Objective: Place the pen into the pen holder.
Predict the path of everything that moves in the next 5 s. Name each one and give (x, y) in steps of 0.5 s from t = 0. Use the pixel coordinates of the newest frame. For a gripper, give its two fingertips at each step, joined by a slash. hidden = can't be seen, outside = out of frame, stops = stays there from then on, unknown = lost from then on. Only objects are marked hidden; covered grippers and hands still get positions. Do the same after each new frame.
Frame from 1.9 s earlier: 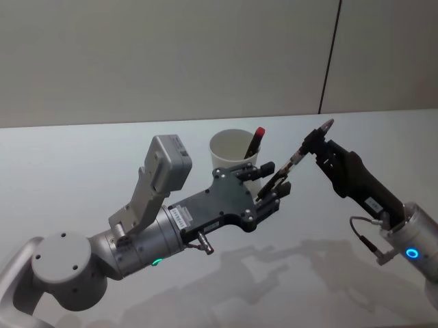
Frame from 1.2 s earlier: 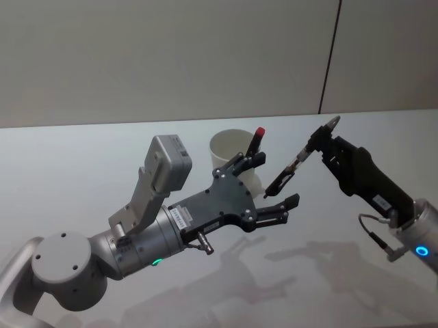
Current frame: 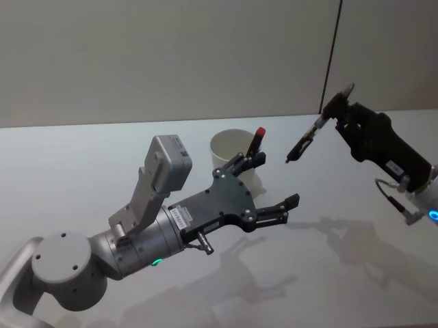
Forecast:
black and silver pen: (320, 123) (303, 116) (286, 109) (278, 104) (276, 101) (265, 104) (252, 109) (239, 114) (242, 113) (250, 110) (253, 111)
robot's right gripper: (329, 105)/(332, 102) (321, 92)/(324, 89) (295, 89)/(298, 85) (279, 86)/(283, 83) (277, 84)/(282, 80) (278, 81)/(283, 77) (271, 84)/(276, 80) (239, 99)/(243, 95) (233, 103)/(237, 98) (248, 97)/(253, 93) (251, 98)/(256, 94)

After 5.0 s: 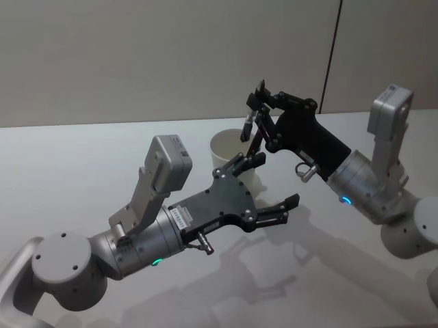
black and silver pen: (253, 111) (254, 113) (256, 113) (256, 114) (258, 114) (259, 112) (260, 111) (260, 126) (231, 154) (228, 149) (226, 146)
black marker with red end: (248, 156) (248, 156) (248, 156) (248, 156) (248, 156) (249, 155) (250, 154) (249, 155) (249, 150) (241, 146) (236, 143)
robot's right gripper: (251, 98)/(256, 94) (252, 101)/(257, 96) (254, 99)/(259, 95) (253, 102)/(258, 97) (256, 101)/(261, 97) (258, 99)/(263, 94) (258, 98)/(263, 93) (257, 100)/(265, 93) (249, 103)/(273, 81) (245, 107)/(283, 74) (250, 106)/(288, 74)

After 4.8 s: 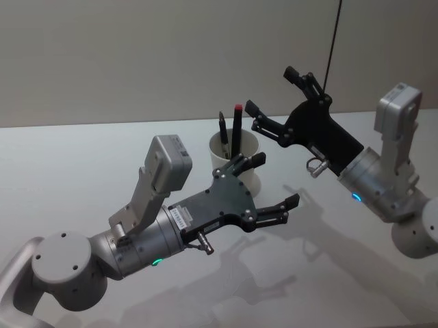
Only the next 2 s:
robot's right gripper: (248, 106)/(286, 73) (255, 105)/(293, 73) (273, 105)/(312, 74) (280, 105)/(318, 75) unknown

